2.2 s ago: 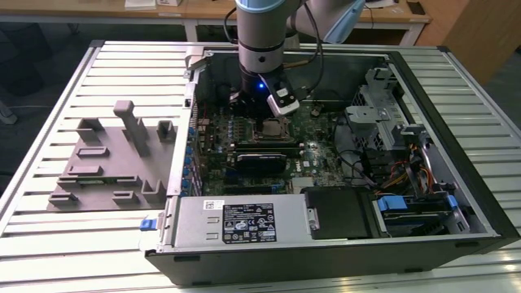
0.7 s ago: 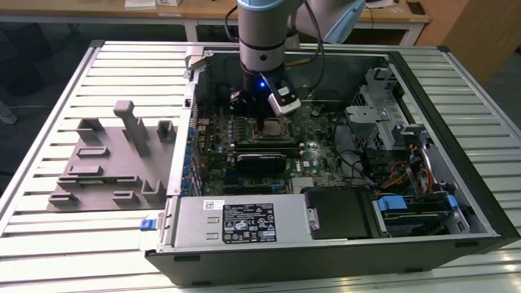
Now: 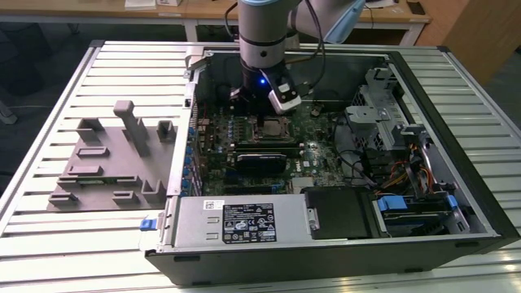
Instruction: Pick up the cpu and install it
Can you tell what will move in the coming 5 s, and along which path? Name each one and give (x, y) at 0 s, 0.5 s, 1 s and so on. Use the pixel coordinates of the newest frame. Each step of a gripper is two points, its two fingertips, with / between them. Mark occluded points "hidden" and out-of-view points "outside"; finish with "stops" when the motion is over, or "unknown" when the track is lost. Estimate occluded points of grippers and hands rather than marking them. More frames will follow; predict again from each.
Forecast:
gripper: (261, 124)/(260, 124) (261, 123)/(261, 123) (261, 121)/(261, 121) (261, 119)/(261, 119) (261, 117)/(261, 117) (262, 117)/(262, 117) (267, 117)/(267, 117) (272, 117)/(272, 117) (273, 116)/(273, 116) stops

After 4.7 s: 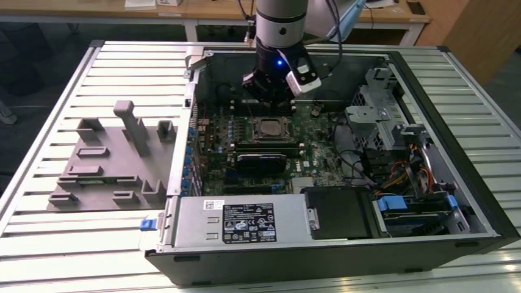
gripper: (273, 113)/(273, 113) (273, 112)/(273, 112) (273, 112)/(273, 112) (273, 112)/(273, 112) (270, 112)/(270, 112) (263, 112)/(263, 112) (256, 112)/(256, 112) (250, 112)/(249, 112) (244, 112)/(244, 112) (242, 109)/(241, 109) (241, 105)/(240, 105)

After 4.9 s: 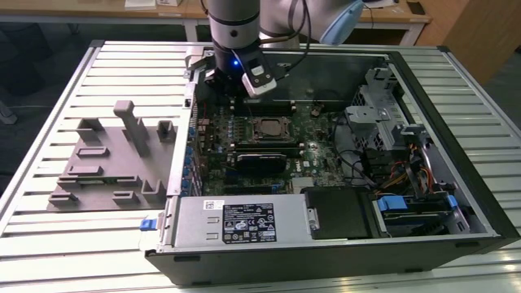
metal CPU socket lever: (250, 109) (250, 109) (250, 109) (250, 109) (251, 108) (252, 108) (256, 107) (264, 110) stops
gripper: (241, 106)/(241, 106) (240, 103)/(240, 103) (240, 99)/(240, 99) (240, 98)/(240, 98) (241, 98)/(241, 98) (246, 99)/(246, 99) (252, 99)/(252, 99) (257, 99)/(256, 99) (257, 99)/(257, 99) stops

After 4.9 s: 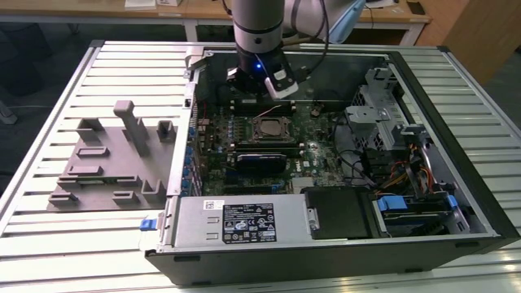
gripper: (260, 100)/(260, 100) (262, 103)/(262, 103) (263, 104)/(263, 104) (264, 104)/(264, 104) (265, 105)/(265, 105) (267, 106)/(267, 106) (269, 107)/(269, 107) stops

